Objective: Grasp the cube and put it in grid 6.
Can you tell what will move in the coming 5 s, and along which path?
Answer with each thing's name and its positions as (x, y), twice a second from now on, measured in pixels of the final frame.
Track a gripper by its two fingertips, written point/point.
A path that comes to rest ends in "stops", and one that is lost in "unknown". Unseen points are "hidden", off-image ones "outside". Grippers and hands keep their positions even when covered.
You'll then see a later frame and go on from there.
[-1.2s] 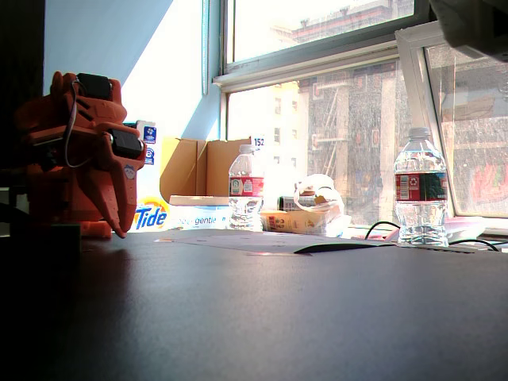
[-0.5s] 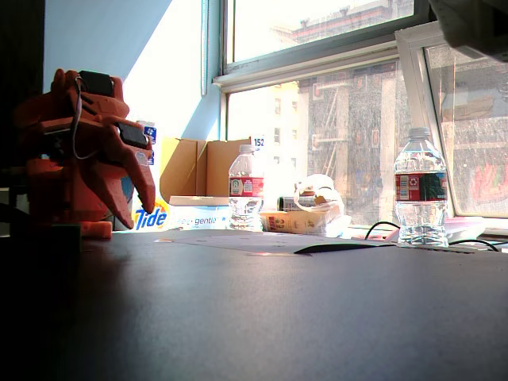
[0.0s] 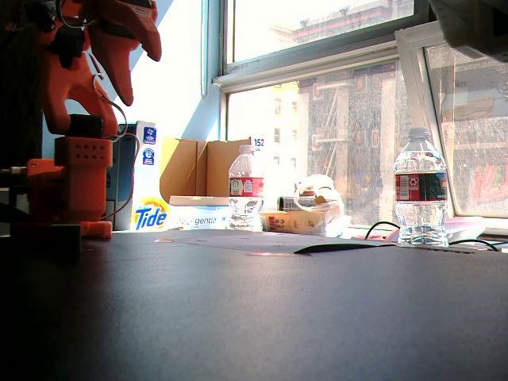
dark green cube: (65, 238) (65, 238) (65, 238) (60, 234) (52, 228) (221, 113) (234, 217) (229, 234) (237, 234) stops
orange robot gripper: (129, 106)/(157, 61) (107, 160)/(125, 137) (86, 215)/(93, 213) (74, 236)/(75, 242) (67, 234)/(67, 240) (209, 126)/(240, 122) (222, 225)/(250, 226) (217, 229)/(297, 217) (214, 45)/(217, 43) (179, 108)/(183, 104) (145, 170)/(149, 166)

